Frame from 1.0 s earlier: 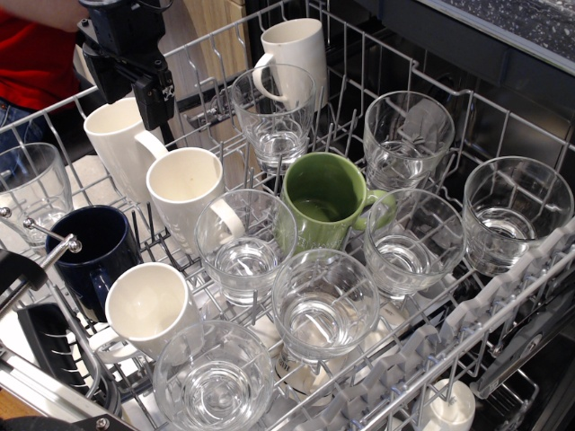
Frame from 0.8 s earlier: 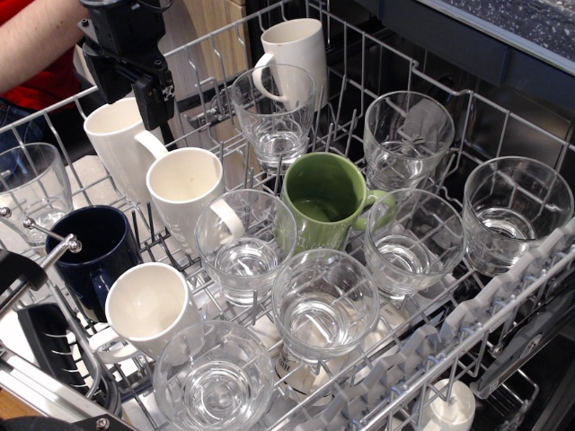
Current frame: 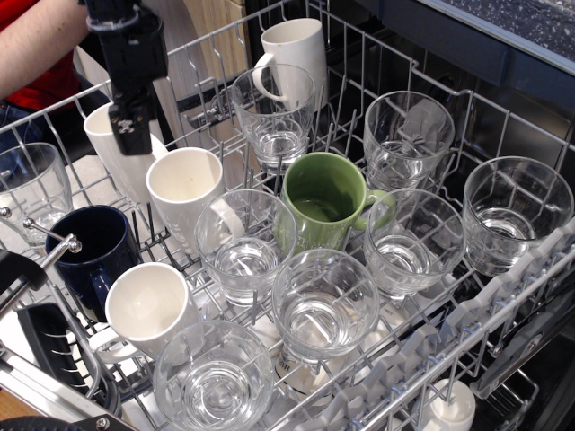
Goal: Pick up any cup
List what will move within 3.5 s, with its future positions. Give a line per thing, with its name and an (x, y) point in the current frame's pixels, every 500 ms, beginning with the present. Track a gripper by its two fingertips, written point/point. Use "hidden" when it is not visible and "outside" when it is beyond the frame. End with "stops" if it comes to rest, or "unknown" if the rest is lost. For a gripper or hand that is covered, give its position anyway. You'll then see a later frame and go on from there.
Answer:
white ceramic mug: (191, 199) (191, 199) (191, 199) (191, 199) (193, 198) (197, 188) (185, 148) (176, 114)
black robot gripper: (136, 152)/(146, 118) (157, 185)/(171, 149) (164, 218)/(181, 181) (172, 226)/(185, 196) (177, 225)/(184, 210) (184, 211)/(190, 198) (172, 168)/(178, 155) (163, 128)/(169, 116)

